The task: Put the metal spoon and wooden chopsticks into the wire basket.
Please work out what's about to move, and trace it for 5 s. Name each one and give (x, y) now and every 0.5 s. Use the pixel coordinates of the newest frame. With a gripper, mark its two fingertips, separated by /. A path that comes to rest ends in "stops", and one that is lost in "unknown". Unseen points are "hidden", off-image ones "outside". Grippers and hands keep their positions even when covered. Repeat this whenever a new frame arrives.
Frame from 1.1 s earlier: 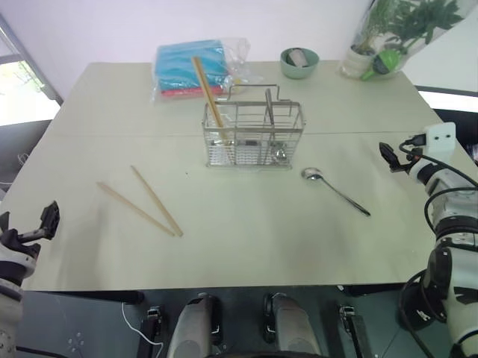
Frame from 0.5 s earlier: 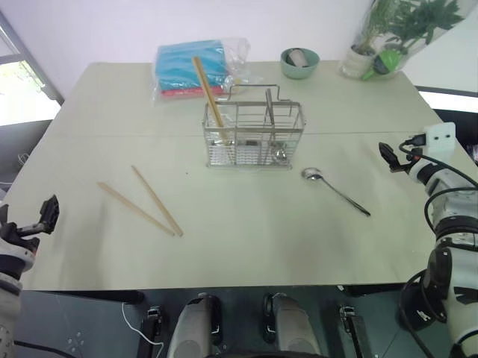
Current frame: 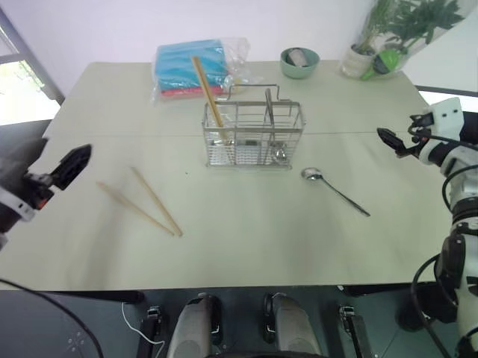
metal spoon: (335, 191) (335, 191) (335, 190) (336, 186) (353, 136) (331, 69) (282, 81) (291, 122) (295, 124) (296, 124) (300, 124)
left gripper: (47, 138)/(91, 145) (154, 141)/(179, 172) (210, 154)/(225, 195) (210, 153)/(224, 193) (205, 139)/(221, 179) (202, 119)/(219, 159) (202, 112)/(220, 152) (199, 110)/(220, 150) (116, 71)/(154, 81) (87, 158)/(116, 156) (101, 189)/(123, 184)
right gripper: (377, 129)/(410, 116) (340, 165)/(359, 148) (319, 186)/(328, 171) (318, 179)/(322, 174) (341, 119)/(344, 114) (324, 48)/(328, 44) (276, 63)/(282, 60) (300, 51)/(326, 49) (332, 54)/(342, 26) (321, 154)/(313, 122) (311, 167)/(305, 134)

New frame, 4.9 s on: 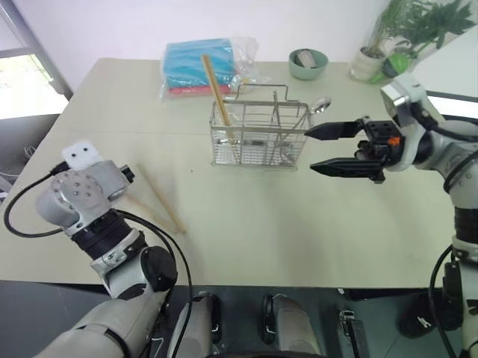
wooden chopstick: (140, 206) (139, 205) (163, 125) (186, 46) (230, 60) (228, 99) (227, 106) (229, 106) (225, 107) (229, 106) (224, 107)
wooden chopstick: (161, 198) (159, 199) (161, 198) (164, 198) hidden (164, 198) hidden (167, 197) (161, 199) (178, 4) (219, 42)
left gripper: (99, 189)/(124, 183) (113, 187)/(119, 185) outside outside (235, 9)/(249, 10) outside (123, 125)/(155, 121) (135, 173)/(158, 169) (145, 172)/(151, 171) outside outside
right gripper: (309, 166)/(303, 133) (318, 169)/(313, 134) (318, 166)/(316, 133) (318, 162)/(318, 132) (327, 158)/(330, 127) (328, 150)/(332, 121) (321, 147)/(324, 119) (320, 148)/(323, 119) (320, 148)/(323, 119) (320, 147)/(323, 119) (327, 145)/(332, 118)

